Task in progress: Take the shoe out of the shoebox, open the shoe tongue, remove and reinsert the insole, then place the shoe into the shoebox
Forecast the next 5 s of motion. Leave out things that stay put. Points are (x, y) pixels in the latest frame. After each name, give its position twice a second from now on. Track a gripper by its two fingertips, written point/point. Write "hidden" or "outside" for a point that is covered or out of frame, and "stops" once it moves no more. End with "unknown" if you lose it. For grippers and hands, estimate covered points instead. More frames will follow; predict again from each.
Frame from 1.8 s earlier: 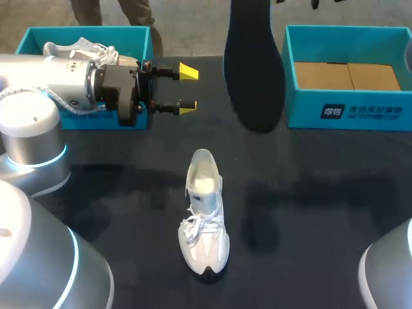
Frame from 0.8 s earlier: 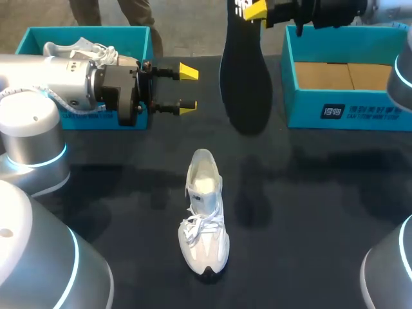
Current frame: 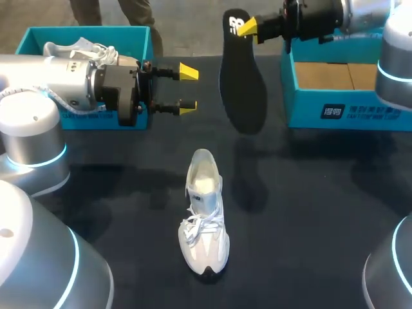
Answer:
black and blue insole: (242, 75) (236, 75) (233, 75) (234, 75) (234, 75) (234, 75) (234, 74) (234, 73) (234, 71) (225, 70) (199, 70)
robot's left gripper: (198, 76)/(196, 104) (197, 76)/(196, 104) (197, 76)/(196, 104) (202, 72)/(202, 100) (221, 77)/(219, 103) (233, 72)/(232, 98) (237, 77)/(237, 90) (237, 83)/(237, 89) (238, 86)/(238, 88) (231, 81)/(231, 83) (202, 76)/(201, 78)
robot's right gripper: (238, 34)/(238, 35) (231, 34)/(231, 35) (231, 34)/(231, 35) (231, 34)/(231, 35) (231, 34)/(231, 35) (231, 34)/(231, 35) (231, 34)/(231, 35) (231, 34)/(231, 35) (231, 34)/(231, 35) (235, 14)/(237, 40) (246, 9)/(250, 45)

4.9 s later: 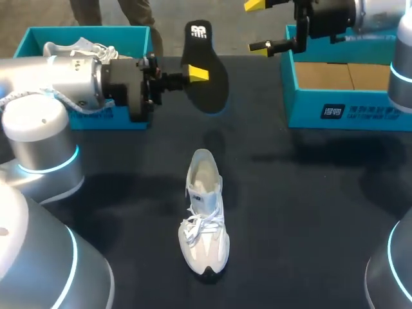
black and blue insole: (203, 69) (185, 78) (180, 91) (180, 88) (184, 86) (182, 84) (179, 85) (178, 94) (177, 97) (177, 101) (176, 102)
robot's left gripper: (207, 76)/(207, 78) (187, 85)/(187, 87) (183, 87)/(183, 90) (179, 80)/(179, 83) (184, 78)/(184, 81) (183, 76)/(183, 79) (179, 69)/(179, 70) (177, 73)/(176, 73) (177, 73)/(177, 72) (179, 77)/(179, 75) (179, 77)/(179, 75)

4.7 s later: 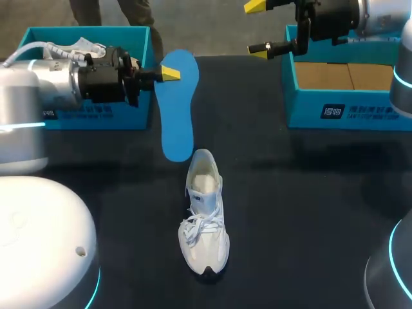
robot's right gripper: (244, 12)/(248, 48) (243, 14)/(248, 50) outside/(244, 27) outside/(233, 12) outside/(217, 16) (143, 27)/(192, 37) (130, 42)/(178, 45) (139, 37)/(188, 46) (160, 31)/(207, 46) (174, 36)/(215, 55) (193, 41)/(225, 63)

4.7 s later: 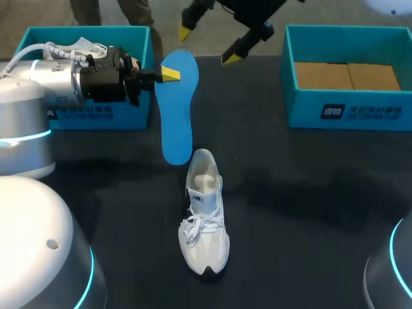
black and blue insole: (176, 104) (176, 104) (176, 104) (176, 101) (173, 86) (171, 72) (170, 57) (174, 51) (176, 54) (175, 57) (175, 59)
robot's left gripper: (180, 77)/(179, 75) (180, 77)/(179, 75) (180, 77)/(179, 75) (180, 77)/(179, 75) (179, 73)/(178, 71) (170, 54)/(170, 53) (167, 35)/(167, 36) (174, 46)/(173, 47) (173, 51)/(173, 54) (174, 56)/(174, 59) (176, 68)/(176, 70)
robot's right gripper: (181, 40)/(219, 59) (198, 40)/(226, 64) (209, 46)/(225, 72) (212, 50)/(219, 78) stops

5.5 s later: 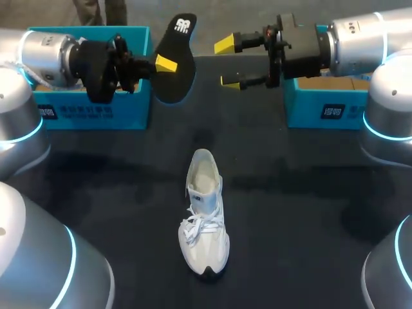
robot's left gripper: (176, 69)/(176, 71) (170, 63)/(170, 65) (170, 62)/(170, 64) (170, 62)/(170, 64) (170, 62)/(170, 64) (170, 62)/(170, 63) (170, 62)/(170, 63) (170, 61)/(170, 63) (170, 61)/(170, 63) (170, 62)/(170, 63) (167, 56)/(170, 73)
robot's right gripper: (214, 51)/(221, 79) (214, 51)/(221, 79) (207, 51)/(216, 77) (195, 56)/(204, 80) (186, 56)/(191, 68) (175, 59)/(181, 69) (170, 62)/(174, 68) (172, 62)/(174, 67) (175, 63)/(177, 67) stops

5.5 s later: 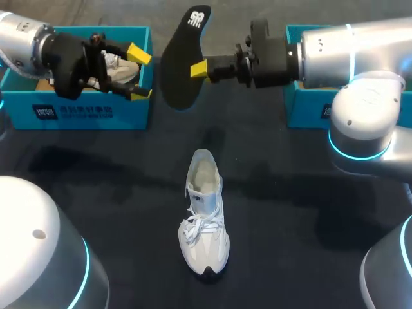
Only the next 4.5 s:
black and blue insole: (184, 60) (189, 68) (194, 77) (201, 84) (209, 91) (210, 100) (208, 100) (204, 105) (200, 109) (197, 112)
robot's left gripper: (148, 62)/(149, 92) (137, 77)/(130, 107) (140, 81)/(128, 109) (147, 93)/(133, 118) (158, 111)/(144, 132) (168, 114)/(154, 131) (169, 114)/(156, 131) (181, 123)/(166, 143) (183, 123)/(167, 143) (179, 131)/(163, 151)
robot's right gripper: (191, 73)/(191, 74) (198, 92)/(199, 92) (207, 101)/(207, 101) (213, 102)/(213, 102) (219, 117)/(220, 117) (221, 125)/(221, 125) (218, 124)/(218, 124) (214, 131)/(214, 131) (209, 137)/(210, 137) (205, 140)/(205, 140)

